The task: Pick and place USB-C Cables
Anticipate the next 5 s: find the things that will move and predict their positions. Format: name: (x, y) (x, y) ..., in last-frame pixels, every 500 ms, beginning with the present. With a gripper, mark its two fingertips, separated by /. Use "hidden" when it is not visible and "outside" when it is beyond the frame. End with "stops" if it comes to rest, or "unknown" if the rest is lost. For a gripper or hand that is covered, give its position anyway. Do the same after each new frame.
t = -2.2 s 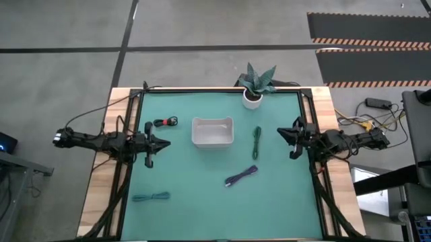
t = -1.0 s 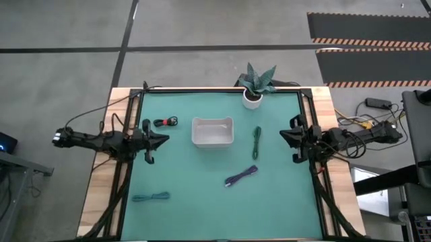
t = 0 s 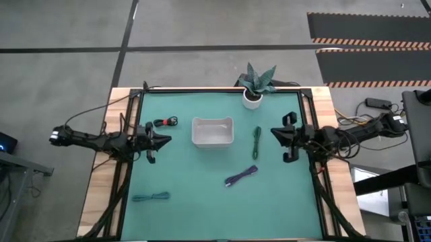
robot's right gripper: (265, 132)/(265, 132) (248, 132)/(248, 132) (252, 138)/(252, 138) (255, 132)/(255, 132) (250, 133)/(250, 133) (246, 131)/(246, 131) (250, 134)/(250, 134) (256, 140)/(256, 140) (261, 136)/(261, 136) (258, 137)/(264, 135) (257, 139)/(265, 137)

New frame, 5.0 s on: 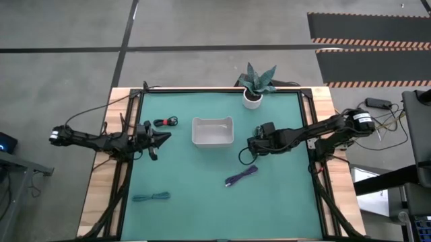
robot's right gripper: (257, 139)/(265, 137) (255, 138)/(264, 136) (253, 140)/(262, 138) (252, 141)/(261, 139) (252, 142)/(261, 140) stops

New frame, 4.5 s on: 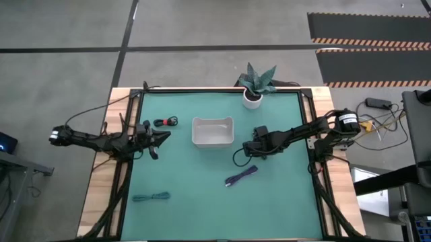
dark green bundled USB-C cable: (259, 143) (261, 140) (262, 137) (260, 133) (255, 128) (247, 122) (237, 125) (228, 129) (224, 128) (215, 126) (209, 126)
robot's right gripper: (257, 142)/(258, 142) (257, 141)/(258, 141) (258, 138)/(259, 137) (259, 133)/(260, 132) (252, 129)/(253, 128) (242, 121)/(243, 121) (229, 130)/(229, 129) (223, 130)/(223, 129) (219, 129)/(219, 128) (210, 126)/(210, 125) (206, 128)/(206, 127)

